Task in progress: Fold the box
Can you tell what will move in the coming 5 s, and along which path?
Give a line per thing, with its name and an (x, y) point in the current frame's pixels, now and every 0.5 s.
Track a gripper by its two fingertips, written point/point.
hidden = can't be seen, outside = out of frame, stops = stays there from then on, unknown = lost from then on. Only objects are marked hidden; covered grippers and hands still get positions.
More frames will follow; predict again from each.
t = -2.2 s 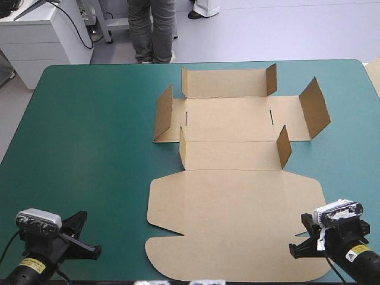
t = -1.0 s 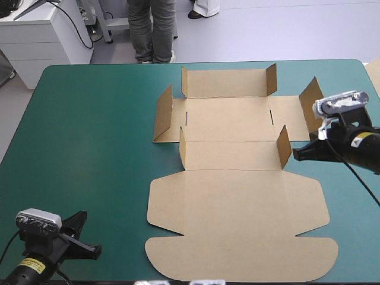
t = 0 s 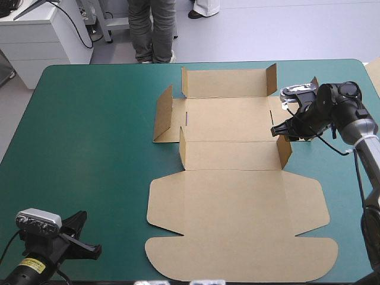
brown cardboard box: (236, 175) (236, 175) (237, 176) (244, 177) (243, 175) (218, 182) (198, 196) (188, 204) stops
right gripper: (286, 139)/(302, 129) (278, 141)/(296, 134) (282, 146)/(292, 142) (283, 140)/(287, 139) (271, 127)/(275, 124) (238, 129)/(241, 126) (208, 141)/(210, 137) (192, 146)/(194, 138) (192, 143)/(196, 128) (193, 139)/(199, 118) (241, 143)/(250, 123)

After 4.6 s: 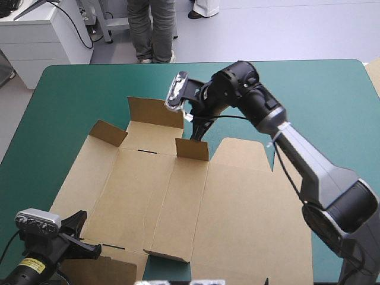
left gripper: (81, 211)/(85, 212) (81, 211)/(85, 212) (80, 202)/(84, 204) (72, 176)/(75, 178) (60, 172)/(63, 176) (48, 169)/(51, 173) (52, 176)/(56, 178) (59, 186)/(65, 184) (69, 190)/(83, 187) (79, 199)/(86, 196) (86, 203)/(91, 200)
right gripper: (193, 138)/(199, 115) (260, 144)/(270, 126) (312, 153)/(324, 138) (319, 165)/(329, 150) (317, 171)/(327, 156) (315, 177)/(325, 162) stops

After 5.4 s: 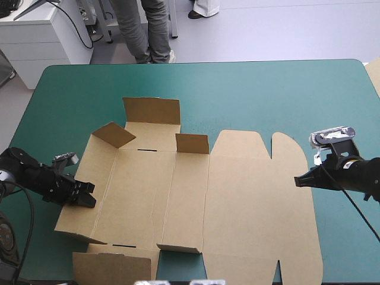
brown cardboard box: (194, 198) (187, 187) (182, 174) (195, 181) (201, 187) (207, 188) (212, 190) stops
left gripper: (92, 206)/(95, 203) (90, 183)/(94, 180) (101, 143)/(105, 140) (159, 95)/(161, 98) (179, 96)/(181, 99) (191, 103)/(192, 107) (202, 110)/(202, 115) stops
right gripper: (314, 178)/(324, 163) (314, 178)/(324, 163) (314, 177)/(324, 163) (313, 175)/(324, 162) (311, 173)/(321, 160) (306, 164)/(313, 153) (301, 154)/(305, 146) (301, 133)/(305, 126) (301, 112)/(305, 106) (297, 105)/(301, 100) (288, 117)/(291, 112)

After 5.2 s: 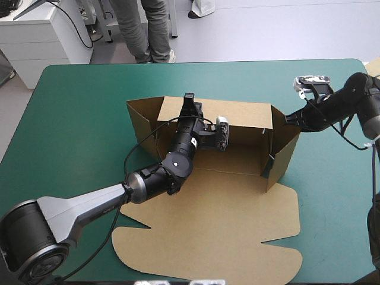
brown cardboard box: (210, 190) (209, 190) (208, 190) (207, 191) (207, 191) (207, 191) (219, 191) (219, 192) (222, 191) (239, 192) (242, 191)
left gripper: (201, 111)/(201, 116) (201, 111)/(201, 116) (201, 111)/(201, 116) (201, 111)/(201, 116) (201, 111)/(201, 116) (202, 111)/(202, 116) (205, 110)/(205, 115) (205, 110)/(205, 116) (210, 105)/(207, 128) (219, 109)/(212, 146) (185, 107)/(183, 137)
right gripper: (285, 121)/(287, 117) (278, 134)/(282, 127) (272, 147)/(276, 137) (265, 159)/(270, 147) (260, 166)/(265, 153) (257, 154)/(262, 140) (258, 148)/(267, 137) (260, 147)/(267, 140) (262, 146)/(267, 141) (264, 136)/(269, 132) (266, 128)/(271, 125)

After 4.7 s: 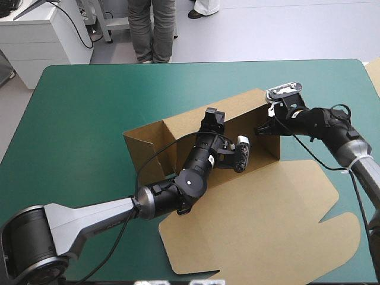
brown cardboard box: (247, 192) (239, 191) (231, 189) (224, 188) (220, 187) (215, 185) (215, 185) (212, 183) (213, 183) (224, 185) (228, 171)
left gripper: (223, 113)/(215, 151) (163, 104)/(166, 129) (103, 94)/(117, 107) (60, 97)/(79, 101) (50, 112)/(66, 115) (52, 113)/(69, 116) (52, 113)/(69, 117) (52, 113)/(69, 117) (52, 113)/(69, 117) (56, 113)/(71, 116) (77, 110)/(86, 113)
right gripper: (265, 130)/(270, 126) (266, 127)/(271, 124) (267, 123)/(272, 121) (264, 122)/(269, 120) (256, 118)/(263, 116) (248, 103)/(262, 100) (248, 113)/(260, 109) (247, 123)/(255, 121) (247, 125)/(252, 123) (251, 123)/(255, 121) (263, 107)/(268, 105)

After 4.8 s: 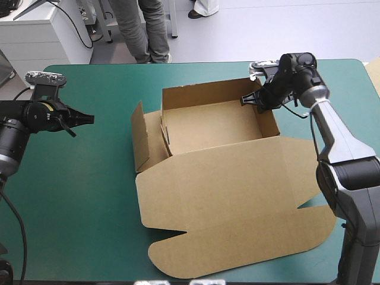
brown cardboard box: (229, 175) (227, 166) (220, 158) (205, 154) (195, 152) (186, 153) (181, 155) (185, 160) (191, 164) stops
left gripper: (68, 112)/(80, 115) (89, 107)/(94, 111) (107, 103)/(109, 107) (114, 102)/(115, 106) (113, 102)/(114, 107) (115, 104)/(116, 108) (120, 109)/(120, 114) (130, 118)/(131, 126) (130, 116)/(131, 133) (127, 117)/(131, 132) (123, 119)/(131, 126)
right gripper: (259, 113)/(264, 111) (269, 99)/(274, 98) (269, 90)/(274, 88) (258, 85)/(262, 84) (248, 84)/(253, 82) (235, 85)/(240, 83) (225, 87)/(230, 85) (223, 90)/(228, 87) (221, 93)/(226, 90) (225, 96)/(229, 94) (230, 100)/(235, 98)

